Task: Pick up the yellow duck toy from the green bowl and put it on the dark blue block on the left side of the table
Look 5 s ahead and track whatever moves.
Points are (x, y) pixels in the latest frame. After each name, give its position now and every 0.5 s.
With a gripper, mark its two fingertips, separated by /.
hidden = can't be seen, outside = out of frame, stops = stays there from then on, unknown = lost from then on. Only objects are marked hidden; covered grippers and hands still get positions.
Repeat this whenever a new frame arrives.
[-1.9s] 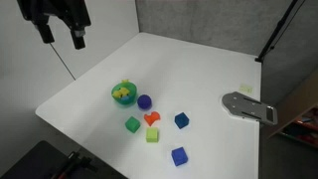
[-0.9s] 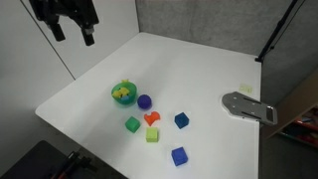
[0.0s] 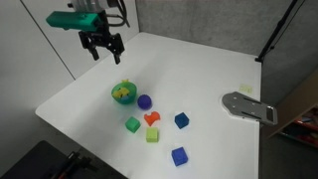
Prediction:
yellow duck toy: (121, 92) (121, 92) (121, 92) (121, 92) (121, 92) (121, 92) (121, 92) (121, 92) (123, 92) (125, 87) (130, 77)
gripper: (117, 63)/(98, 60) (123, 76)/(107, 72) (124, 81)/(111, 76) (124, 88)/(113, 83) (123, 93)/(115, 87) (122, 94)/(115, 88) (121, 95)/(116, 88) (121, 97)/(116, 89) (120, 97)/(118, 93) (121, 90)/(119, 87) (126, 80)/(123, 76)

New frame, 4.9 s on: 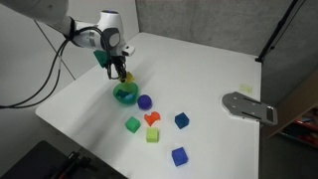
yellow duck toy: (127, 78) (140, 76) (156, 87) (172, 98) (184, 109) (186, 120) (186, 120) (184, 118) stops
gripper: (123, 82)/(121, 78) (136, 80)/(134, 76) (155, 85)/(153, 81) (171, 97)/(169, 93) (179, 112)/(178, 107) (181, 122)/(179, 116) (181, 123)/(180, 117) (179, 119)/(178, 114) (178, 120)/(177, 114) (178, 121)/(177, 115) (180, 121)/(177, 111)

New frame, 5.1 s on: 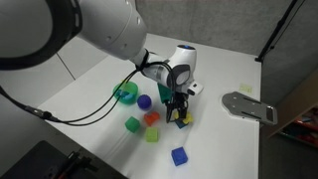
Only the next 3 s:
gripper: (180, 121)/(177, 109) (176, 110)/(171, 99) (165, 97)/(156, 87) (152, 87)/(141, 80) (137, 70)/(124, 64) (124, 51)/(109, 45) (118, 40)/(100, 34)

